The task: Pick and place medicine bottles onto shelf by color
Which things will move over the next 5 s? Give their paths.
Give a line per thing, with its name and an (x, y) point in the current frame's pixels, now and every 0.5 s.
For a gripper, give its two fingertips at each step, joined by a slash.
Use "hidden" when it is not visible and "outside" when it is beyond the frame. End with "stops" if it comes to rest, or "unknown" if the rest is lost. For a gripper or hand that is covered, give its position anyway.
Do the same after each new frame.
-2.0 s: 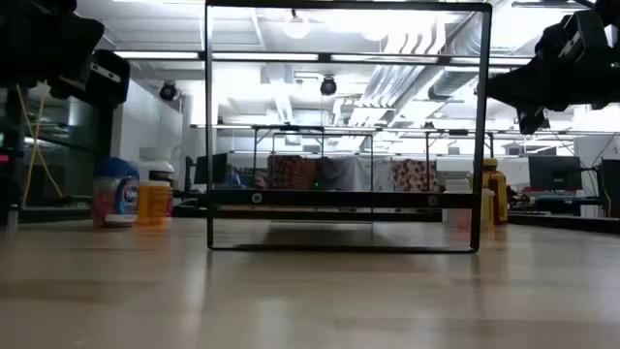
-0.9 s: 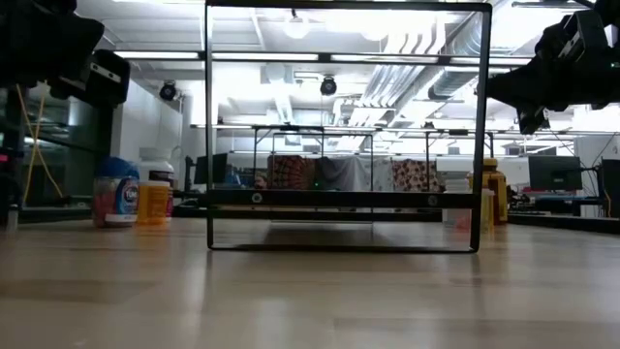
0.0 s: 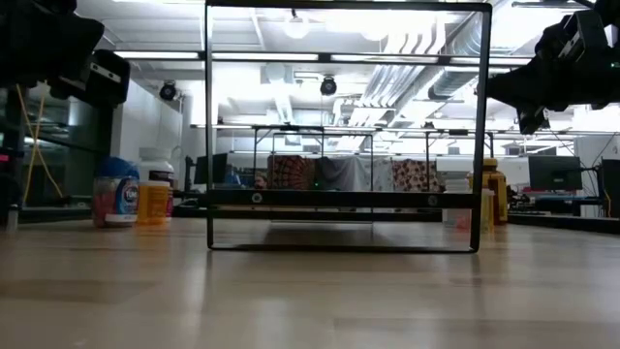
robot's left gripper: (95, 27)/(94, 26) (95, 26)/(94, 26) (95, 26)/(94, 26) (95, 26)/(94, 26) (95, 26)/(94, 26) (95, 26)/(94, 26) (95, 26)/(95, 26) (131, 21)/(130, 20) (182, 53)/(186, 37) (153, 121)/(178, 121) (150, 152)/(178, 153)

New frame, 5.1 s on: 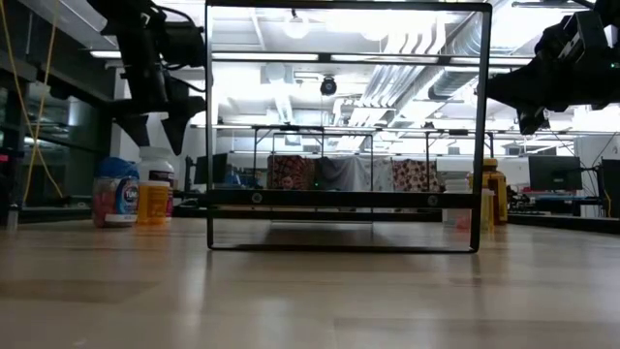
white bottle with magenta label: (155, 184) (155, 184) (152, 180) (201, 133) (263, 128) (284, 160) (301, 160) stops
robot's left gripper: (149, 154)/(177, 155) (147, 166)/(174, 169) (151, 161)/(170, 162) (203, 115)/(219, 109) (272, 111)/(283, 107) (291, 141)/(302, 138) (305, 140)/(317, 135) (305, 131)/(321, 122) (305, 74)/(320, 59) (261, 24)/outside (217, 23)/outside

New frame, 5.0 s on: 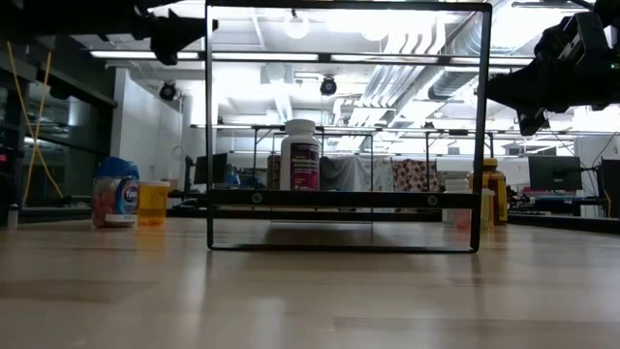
large yellow vitamin bottle: (488, 192) (488, 192) (488, 192) (488, 192) (488, 192) (489, 192) (488, 192) (485, 188) (482, 183) (480, 177) (436, 158)
robot's left gripper: (217, 23)/outside (220, 44)/(211, 15) (221, 45)/(211, 16) (221, 44)/(212, 15) (221, 46)/(214, 18) (221, 50)/(214, 22) (221, 52)/(216, 25) (221, 52)/(216, 25) (221, 52)/(216, 26) stops
robot's right gripper: (478, 92)/(478, 92) (478, 92)/(478, 92) (481, 47)/(481, 47) (472, 86)/(477, 95) (459, 116)/(484, 117) (476, 160)/(503, 159) (470, 162)/(495, 163) (470, 160)/(494, 164) (467, 173)/(491, 175) (465, 166)/(484, 164) (431, 87)/(446, 93)

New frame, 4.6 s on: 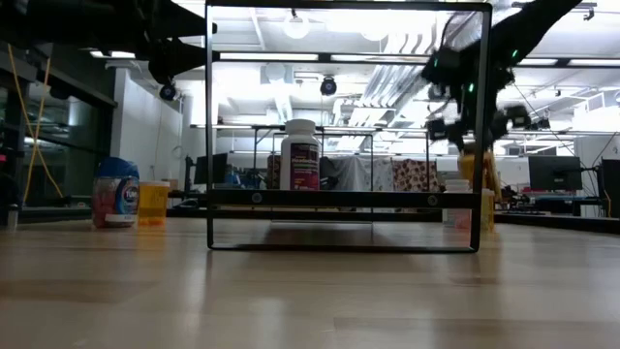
large yellow vitamin bottle: (480, 175) (425, 154) (376, 142) (356, 157) stops
short white medicine bottle: (459, 200) (459, 200) (459, 200) (459, 200) (459, 200) (459, 200) (459, 200) (459, 200) (459, 200) (448, 186) (429, 162)
robot's right gripper: (462, 151)/(481, 148) (418, 74)/(431, 83) (360, 111)/(372, 117) (347, 123)/(360, 130) (339, 106)/(355, 116) (381, 67)/(393, 79) (428, 106)/(446, 120) (441, 158)/(466, 166) (439, 177)/(466, 177) (442, 190)/(468, 190) (443, 170)/(459, 170)

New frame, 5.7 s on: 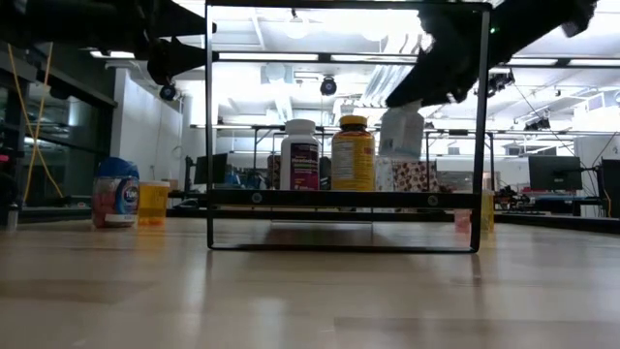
short white medicine bottle: (402, 129) (376, 152) (356, 171) (361, 171) stops
small pink bottle: (462, 212) (462, 212) (462, 212) (462, 212) (462, 212) (462, 212) (462, 212) (462, 212) (462, 212) (462, 212) (453, 195)
robot's right gripper: (385, 106)/(391, 111) (348, 151)/(360, 151) (342, 155)/(358, 155) (342, 152)/(363, 151) (393, 110)/(413, 111) (441, 161)/(463, 167) (444, 186)/(468, 189) (444, 188)/(467, 191) (445, 194)/(469, 196) (444, 199)/(462, 201) (446, 196)/(458, 197)

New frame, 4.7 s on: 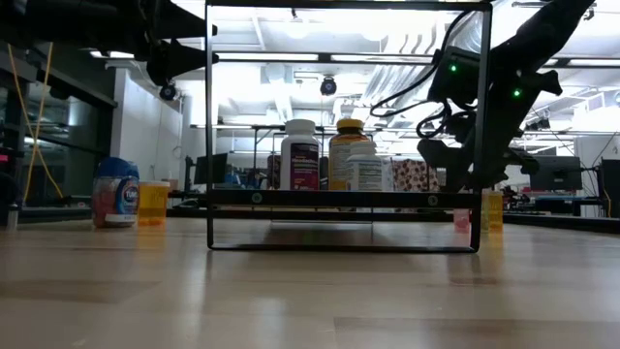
small pink bottle: (462, 212) (447, 184) (392, 138) (379, 158) (368, 174) stops
robot's right gripper: (447, 199)/(459, 200) (435, 171)/(446, 173) (381, 120)/(388, 128) (359, 151)/(366, 154) (354, 157)/(362, 160) (350, 154)/(367, 156) (381, 100)/(401, 103) (443, 150)/(471, 154) (480, 187)/(513, 188) (479, 195)/(504, 197) (483, 196)/(499, 198)

